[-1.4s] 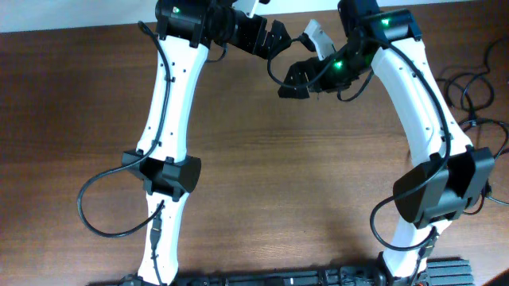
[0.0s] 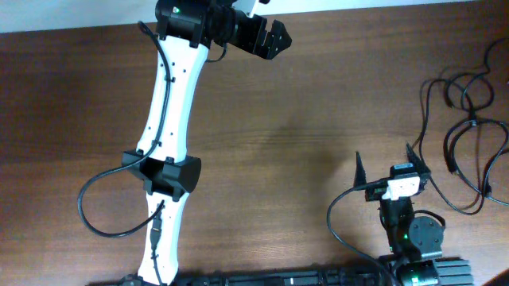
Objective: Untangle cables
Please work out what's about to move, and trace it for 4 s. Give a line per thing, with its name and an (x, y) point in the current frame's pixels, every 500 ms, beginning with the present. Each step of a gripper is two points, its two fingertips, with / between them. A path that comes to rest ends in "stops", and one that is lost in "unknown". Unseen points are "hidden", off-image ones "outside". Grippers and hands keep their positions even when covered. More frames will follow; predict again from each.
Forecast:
robot's left gripper: (260, 29)/(291, 42) (260, 29)/(291, 42) (260, 29)/(291, 42) (237, 19)/(273, 40) (193, 76)/(235, 100) (149, 148)/(196, 157) (144, 169)/(186, 170) stops
robot's right gripper: (358, 152)/(403, 145) (368, 152)/(410, 153) stops

